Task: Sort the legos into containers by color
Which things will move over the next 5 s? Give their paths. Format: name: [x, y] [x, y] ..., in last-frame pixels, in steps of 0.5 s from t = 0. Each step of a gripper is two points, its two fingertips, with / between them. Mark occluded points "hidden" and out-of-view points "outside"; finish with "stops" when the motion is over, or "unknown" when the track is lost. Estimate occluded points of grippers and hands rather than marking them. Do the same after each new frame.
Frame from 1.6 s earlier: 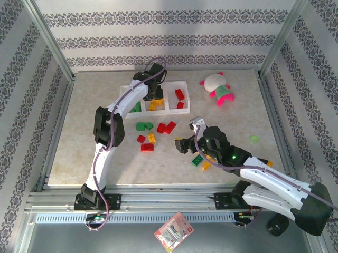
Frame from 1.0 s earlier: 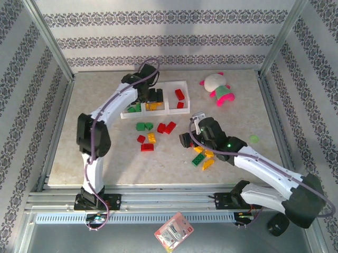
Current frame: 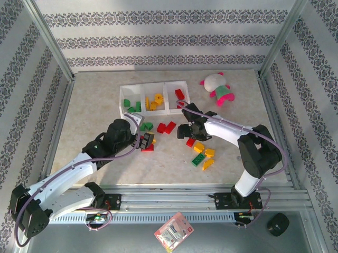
small red lego: [191, 142] [188, 143] [185, 143] [183, 128] hidden hidden hidden [175, 102] [175, 102] hidden hidden
robot's left gripper: [133, 124]/[151, 134] [136, 126]/[152, 137] [136, 126]/[152, 137] [138, 126]/[154, 138] [143, 126]/[158, 138] [143, 126]/[158, 137] [147, 127]/[161, 140] [150, 128]/[164, 142] [150, 128]/[164, 141] [150, 129]/[163, 142] [145, 129]/[159, 142]
robot's right gripper: [182, 136]/[197, 137] [181, 141]/[195, 142] [180, 141]/[186, 141] [181, 129]/[186, 129] [179, 96]/[184, 97] [172, 95]/[184, 95] [191, 113]/[206, 114] [192, 147]/[206, 147] [190, 149]/[202, 148] [190, 151]/[200, 150] [183, 135]/[190, 135]

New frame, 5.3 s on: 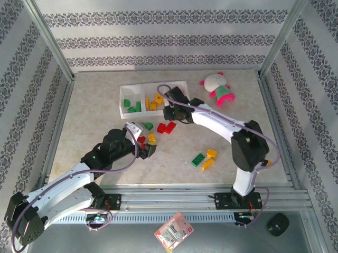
long curved red lego: [147, 147] hidden hidden hidden [147, 147] [147, 147] [147, 147] [147, 147] hidden [178, 100] [177, 105]
robot's left gripper: [141, 130]/[155, 143] [137, 130]/[153, 140] [134, 131]/[152, 137] [141, 133]/[155, 145] [145, 136]/[150, 148] [146, 140]/[149, 152] [147, 144]/[149, 150] [150, 136]/[152, 141] [169, 105]/[172, 109] [176, 88]/[180, 92] [169, 88]/[183, 100]
robot's right gripper: [168, 114]/[175, 113] [151, 97]/[157, 95] [152, 98]/[166, 95] [173, 119]/[188, 114] [188, 128]/[203, 123] [188, 129]/[203, 125] [188, 129]/[203, 125] [189, 128]/[204, 124] [189, 129]/[205, 125] [191, 129]/[207, 126] [194, 131]/[210, 129]

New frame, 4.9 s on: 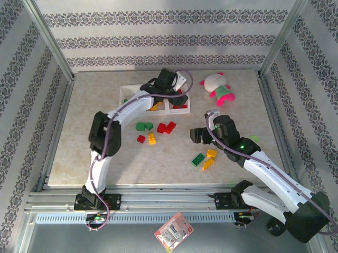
chunky yellow lego: [212, 153] [212, 153] [212, 153] [211, 154] hidden hidden [160, 106] stops
robot's left gripper: [171, 87]/[183, 98] [168, 112]/[179, 128] [169, 126]/[178, 144] [169, 126]/[179, 143] [158, 132]/[169, 148] [142, 132]/[157, 146] [138, 132]/[155, 142] [134, 128]/[152, 134] [133, 134]/[147, 139] [136, 139]/[144, 143] [140, 138]/[143, 139]
robot's right gripper: [193, 130]/[208, 127] [208, 140]/[224, 142] [204, 148]/[217, 154] [207, 151]/[214, 154] [196, 136]/[203, 137] [161, 102]/[167, 102] [151, 92]/[163, 91] [161, 98]/[175, 96] [174, 117]/[188, 114] [175, 120]/[190, 117] [176, 120]/[190, 117]

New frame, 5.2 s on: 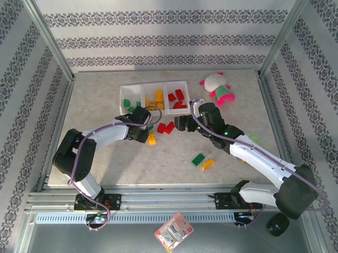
robot's left gripper: [140, 135]/[144, 137] [156, 105]/[160, 106] [170, 88]/[176, 90] [159, 93]/[175, 99] [145, 121]/[160, 134] [137, 131]/[150, 149] [138, 133]/[150, 151] [138, 133]/[150, 152] [133, 133]/[146, 150] [116, 131]/[135, 141] [111, 133]/[131, 141]
robot's right gripper: [176, 118]/[191, 115] [181, 117]/[195, 114] [186, 119]/[200, 117] [189, 129]/[204, 125] [187, 151]/[202, 139] [188, 160]/[200, 146] [191, 166]/[201, 153] [193, 163]/[201, 155] [187, 147]/[195, 140] [153, 119]/[162, 113] [131, 102]/[141, 98]

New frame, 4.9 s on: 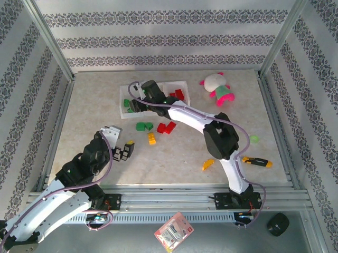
rectangular yellow lego: [152, 138] [152, 138] [152, 138] [152, 138] hidden hidden hidden [153, 105] stops
robot's left gripper: [111, 133]/[131, 141] [111, 135]/[131, 141] [119, 135]/[139, 138] [137, 135]/[154, 133] [148, 139]/[156, 138] [150, 129]/[155, 129] [152, 102]/[157, 102] [146, 99]/[163, 99] [150, 111]/[165, 121] [168, 136]/[173, 154] [170, 138]/[174, 157]
robot's right gripper: [133, 103]/[142, 99] [123, 96]/[136, 91] [144, 98]/[160, 92] [175, 126]/[190, 118] [178, 133]/[193, 125] [177, 134]/[192, 126] [178, 134]/[192, 126] [187, 131]/[204, 127] [202, 143]/[218, 149] [202, 159]/[215, 167] [204, 161]/[209, 165]

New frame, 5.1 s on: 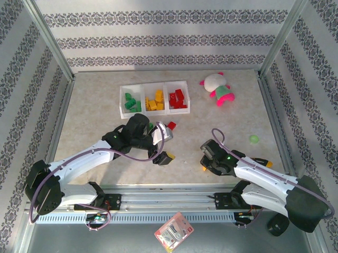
curved yellow lego: [208, 164] [193, 142] hidden [158, 100] [158, 100] [158, 100] [158, 100] [158, 100] hidden hidden hidden
chunky red lego: hidden [161, 128] [161, 128] [161, 128] [161, 128] hidden [161, 128] [161, 128] hidden hidden [175, 104]
robot's left gripper: [170, 139]/[174, 157] [154, 136]/[164, 153] [139, 132]/[153, 147] [136, 133]/[152, 147] [145, 131]/[160, 139] [154, 123]/[165, 126] [157, 122]/[166, 124] [157, 124]/[162, 126] [159, 115]/[164, 116] [170, 92]/[175, 93] [167, 92]/[180, 96]
robot's right gripper: [205, 162]/[208, 164] [190, 138]/[193, 139] [157, 102]/[160, 103] [151, 95]/[161, 96] [169, 107]/[183, 106] [184, 124]/[198, 123] [186, 125]/[200, 124] stops

